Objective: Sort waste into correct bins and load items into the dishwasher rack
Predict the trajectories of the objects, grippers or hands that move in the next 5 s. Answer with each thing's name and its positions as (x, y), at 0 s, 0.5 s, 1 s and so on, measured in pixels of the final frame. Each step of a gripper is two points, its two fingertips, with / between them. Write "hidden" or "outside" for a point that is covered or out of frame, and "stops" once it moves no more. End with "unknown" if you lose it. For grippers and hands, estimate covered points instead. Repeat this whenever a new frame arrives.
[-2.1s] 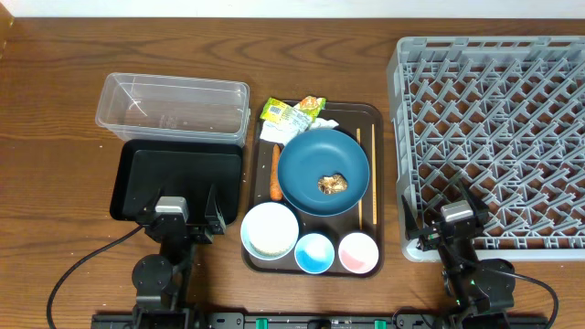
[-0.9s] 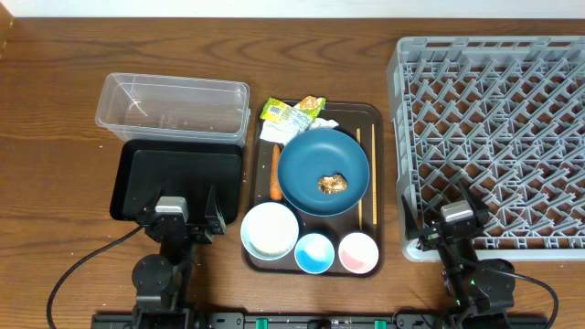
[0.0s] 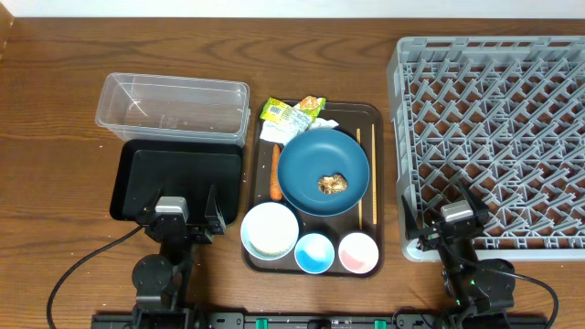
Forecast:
robot's left gripper: (167, 186)/(214, 187) (167, 186)/(214, 187) (167, 186)/(214, 187) (167, 186)/(214, 187) (167, 186)/(214, 187) (167, 186)/(214, 187) (167, 186)/(214, 187) (167, 186)/(214, 188) (169, 182)/(217, 186) (164, 176)/(214, 181) (160, 142)/(211, 142)
robot's right gripper: (404, 196)/(454, 181) (404, 196)/(454, 181) (404, 196)/(454, 181) (404, 196)/(454, 181) (404, 196)/(454, 181) (404, 196)/(454, 181) (404, 196)/(454, 181) (400, 198)/(449, 181) (400, 197)/(449, 179) (413, 187)/(464, 176) (411, 127)/(465, 115)

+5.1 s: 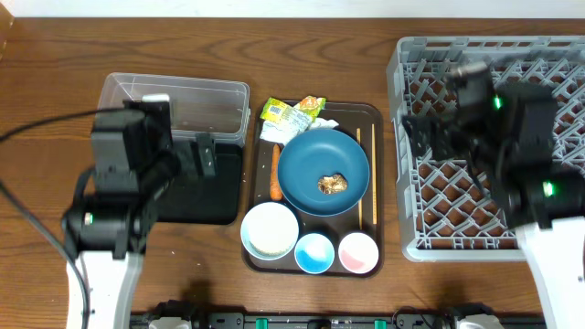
light blue cup: (314, 253) (314, 253) (314, 253) (314, 253) (313, 253) (314, 219) (314, 160) (314, 119) (318, 121) (356, 116) (466, 138)
robot's left gripper: (163, 138)/(213, 136) (216, 174)/(259, 177) (274, 214)/(303, 235) (289, 227)/(309, 245) (295, 241)/(306, 254) (305, 232)/(306, 232) (301, 144)/(302, 144) (302, 114)/(302, 115) (305, 114)/(305, 114) (294, 96)/(300, 111) (283, 90)/(289, 103)
robot's right gripper: (403, 117)/(454, 104) (380, 120)/(423, 106) (398, 114)/(443, 115) (399, 120)/(444, 122) (399, 122)/(444, 124) (399, 122)/(444, 125) (391, 117)/(432, 117) (356, 122)/(373, 92) (325, 139)/(330, 112) (346, 130)/(356, 114) (481, 146)/(506, 155)

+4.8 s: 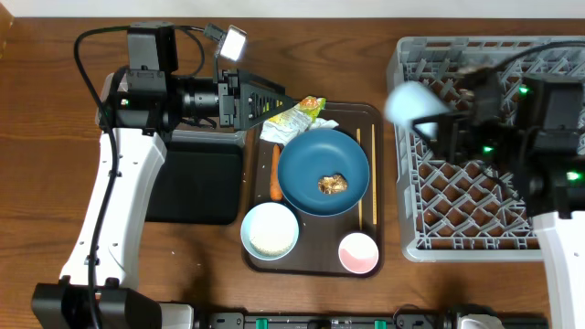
light blue cup: (416, 110) (541, 181) (554, 212) (547, 227) (540, 227) stops
pink cup: (358, 252) (358, 252) (358, 252) (358, 252) (358, 252) (358, 252) (358, 252) (356, 253) (352, 256) (331, 155) (331, 137)
robot's left gripper: (283, 90)/(289, 103) (283, 90)/(289, 103) (283, 90)/(289, 103) (283, 90)/(289, 103) (298, 137)/(320, 145) (328, 209)/(347, 238) (341, 221)/(355, 246) (347, 236)/(353, 248) (345, 242)/(346, 243) (314, 134)/(315, 134) (314, 126)/(314, 126)
robot's right gripper: (425, 124)/(447, 122) (536, 173)/(560, 189) (553, 204)/(575, 223) (535, 207)/(570, 235) (539, 147)/(574, 174) (535, 134)/(567, 162) (533, 137)/(565, 165) (530, 141)/(562, 169) (528, 146)/(558, 173) (454, 147)/(480, 153) (370, 165)/(379, 137)

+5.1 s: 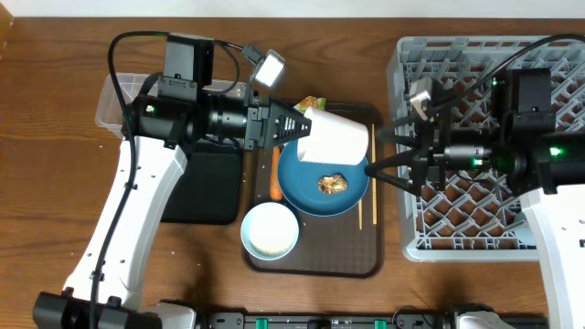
pink cup: (332, 138) (340, 148) (371, 143) (488, 139) (573, 172) (583, 198) (568, 198) (563, 199) (561, 200) stops
robot's left gripper: (316, 128)/(316, 128) (329, 133)/(329, 134) (310, 98)/(317, 119) (305, 99)/(314, 115) (304, 108)/(313, 120) (304, 110)/(313, 121) (301, 113)/(313, 123) (300, 145)/(329, 159) (266, 156)/(301, 171) (266, 155)/(292, 163) (289, 163)/(290, 164)
robot's right gripper: (367, 165)/(374, 134) (345, 164)/(346, 141) (369, 153)/(382, 137) (493, 143)/(518, 151) (582, 176)/outside outside outside outside (536, 116)/(563, 135) (529, 123)/(556, 143) (530, 125)/(557, 145)

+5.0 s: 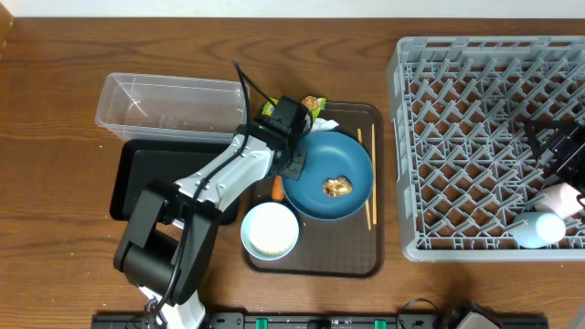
dark blue plate: (327, 175) (338, 170) (331, 166) (315, 160) (256, 147) (187, 153) (173, 159) (174, 160) (178, 160) (197, 139) (269, 143)
brown food scrap: (337, 186) (346, 183) (340, 186) (326, 184) (286, 167) hidden hidden hidden hidden hidden hidden
robot's left gripper: (289, 163)/(290, 164) (300, 154)/(301, 154) (293, 147)/(294, 147) (280, 139)/(281, 139) (203, 127)/(204, 127) (150, 151)/(151, 152) (152, 153)/(152, 153) (159, 146)/(160, 146) (162, 147)/(162, 147) (166, 138)/(167, 139) (255, 119)/(256, 119)
robot's right gripper: (530, 125)/(557, 145) (530, 126)/(557, 147) (530, 128)/(558, 148) (532, 128)/(560, 150) (532, 128)/(560, 150) (532, 128)/(560, 150) (531, 129)/(560, 151) (532, 129)/(561, 151) (532, 129)/(561, 151) (517, 126)/(546, 143) (419, 128)/(447, 117)

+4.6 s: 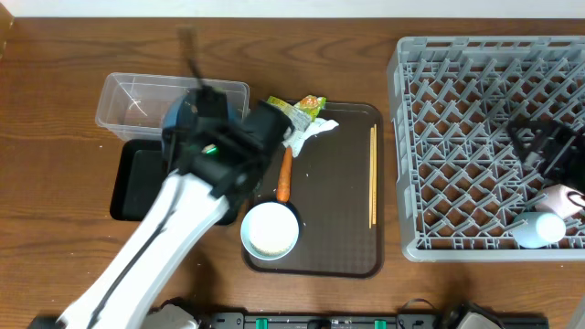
dark blue plate: (201, 134) (280, 144) (338, 147) (409, 115) (528, 67) hidden hidden (566, 99) (574, 116) (579, 126) (578, 122)
robot's left gripper: (171, 131)/(172, 131) (260, 121)/(261, 121) (276, 122)/(277, 122) (257, 113)/(305, 130) (255, 117)/(304, 134) (253, 121)/(301, 139) (252, 124)/(300, 141) (251, 127)/(298, 145) (241, 137)/(289, 154) (239, 138)/(287, 155) (226, 135)/(279, 156)
robot's right gripper: (506, 125)/(536, 138) (407, 129)/(434, 114) (368, 127)/(370, 126) (455, 103)/(455, 103) outside outside outside (563, 47)/outside (544, 35)/outside (521, 32)/(565, 20) (474, 79)/(518, 57)

